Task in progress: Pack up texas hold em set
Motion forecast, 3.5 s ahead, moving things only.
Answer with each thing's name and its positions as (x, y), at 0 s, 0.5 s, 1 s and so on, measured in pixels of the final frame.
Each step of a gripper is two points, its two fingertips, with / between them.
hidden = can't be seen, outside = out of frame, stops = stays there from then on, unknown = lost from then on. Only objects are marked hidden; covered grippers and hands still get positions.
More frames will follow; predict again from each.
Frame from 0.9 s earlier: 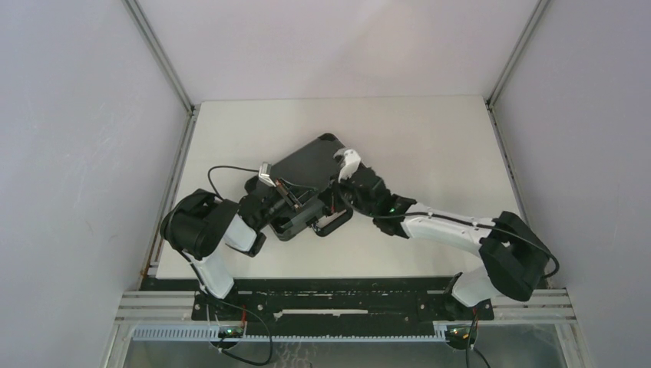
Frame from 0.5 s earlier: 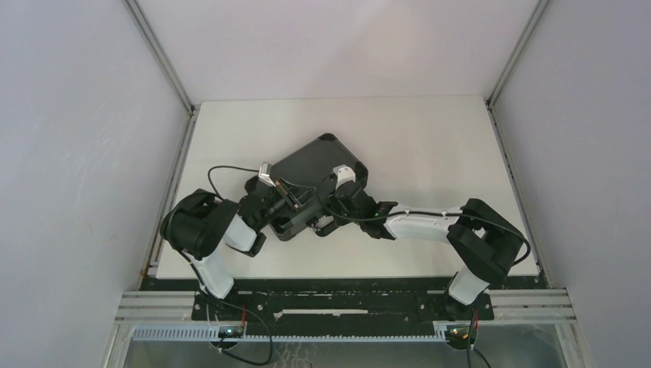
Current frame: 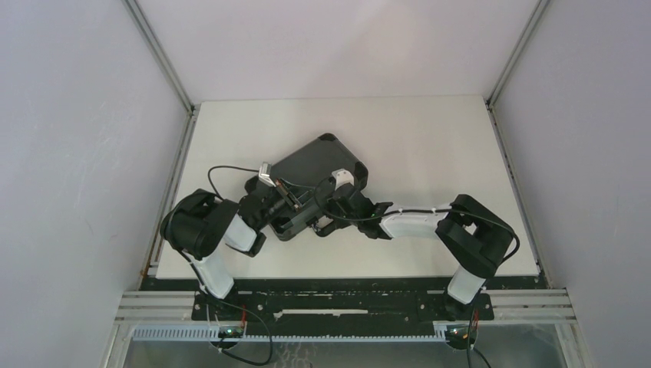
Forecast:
robot's left gripper: (321, 192)/(321, 192) (321, 192)/(321, 192) (321, 192)/(321, 192) (320, 192)/(320, 192) (320, 192)/(320, 192) (315, 200)/(315, 200) (285, 183)/(304, 185) unknown
robot's right gripper: (333, 215)/(333, 215) (330, 209)/(330, 209) (327, 218)/(327, 218) (328, 203)/(328, 203) (328, 217)/(328, 217) (337, 189)/(340, 188) (358, 209)/(373, 205) unknown

